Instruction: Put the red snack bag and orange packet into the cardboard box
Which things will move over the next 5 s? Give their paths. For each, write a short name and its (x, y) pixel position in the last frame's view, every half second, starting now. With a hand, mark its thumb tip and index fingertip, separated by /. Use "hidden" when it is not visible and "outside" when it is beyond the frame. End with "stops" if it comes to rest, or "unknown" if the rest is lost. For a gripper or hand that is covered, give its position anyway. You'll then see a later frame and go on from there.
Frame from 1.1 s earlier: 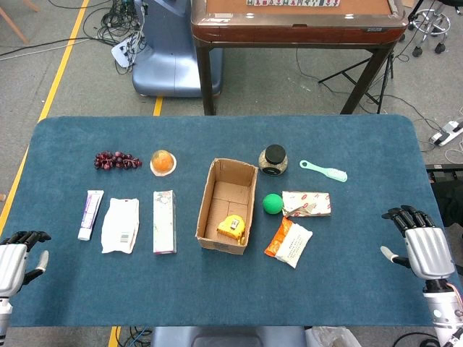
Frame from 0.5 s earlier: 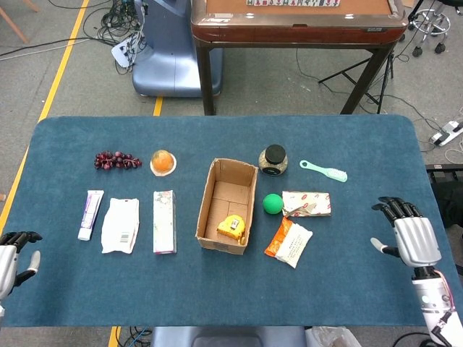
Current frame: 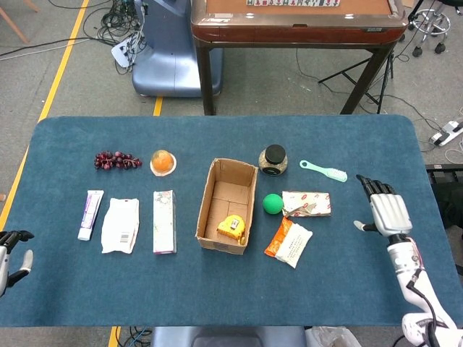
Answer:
red patterned snack bag: (306, 204) (306, 204) (305, 204) (305, 204) (304, 204) (303, 197) (281, 189) (244, 195) (233, 196) (229, 192) (229, 192)
green ball: (273, 204) (273, 204) (273, 204) (270, 204) (261, 204) (263, 204) (263, 204) (263, 204) hidden hidden (263, 204)
left robot hand: (30, 251)/(34, 236) (28, 252)/(32, 237) (25, 252)/(29, 237) (23, 253)/(28, 238) (24, 253)/(28, 239) (26, 254)/(30, 239) (24, 253)/(28, 238) (19, 252)/(23, 238) (19, 253)/(23, 238) (20, 254)/(23, 239) (25, 254)/(28, 239)
right robot hand: (354, 222)/(357, 176) (329, 214)/(327, 170) (314, 220)/(307, 179) (304, 218)/(298, 183) (306, 214)/(298, 191) (308, 209)/(298, 184) (287, 202)/(276, 174) (246, 204)/(235, 186) (245, 211)/(228, 189) (252, 215)/(228, 186) (300, 236)/(276, 207)

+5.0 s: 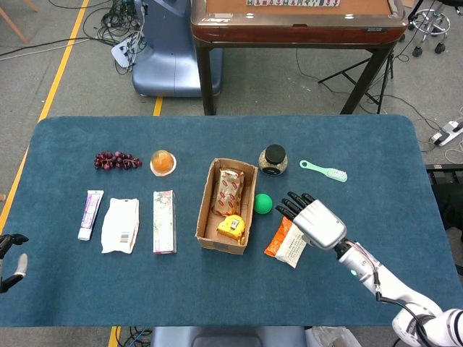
orange and white packet: (289, 242) (289, 242) (288, 243) (288, 245) (283, 235) (253, 210) (234, 209) (229, 212) stops
right robot hand: (300, 236)/(276, 207) (297, 254)/(276, 229) (292, 258)/(272, 235) (291, 256)/(274, 236) (285, 246)/(269, 225) (255, 220)/(238, 200) (235, 211)/(210, 186) (259, 212)/(229, 178) (317, 222)/(296, 180) (366, 240)/(359, 195) (377, 249)/(376, 204)

